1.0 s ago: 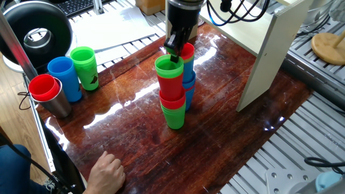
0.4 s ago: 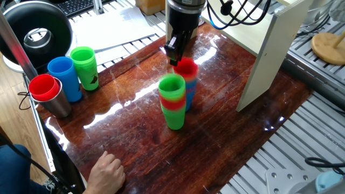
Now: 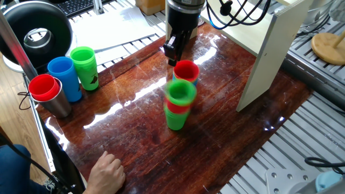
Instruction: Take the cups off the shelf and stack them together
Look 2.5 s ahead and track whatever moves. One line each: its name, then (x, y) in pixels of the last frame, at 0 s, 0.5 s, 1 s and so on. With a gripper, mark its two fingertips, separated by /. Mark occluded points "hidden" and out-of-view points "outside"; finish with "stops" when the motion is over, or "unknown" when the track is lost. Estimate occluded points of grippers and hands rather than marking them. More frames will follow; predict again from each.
gripper: (171, 65)/(176, 61) (173, 40)/(173, 40) outside outside outside outside

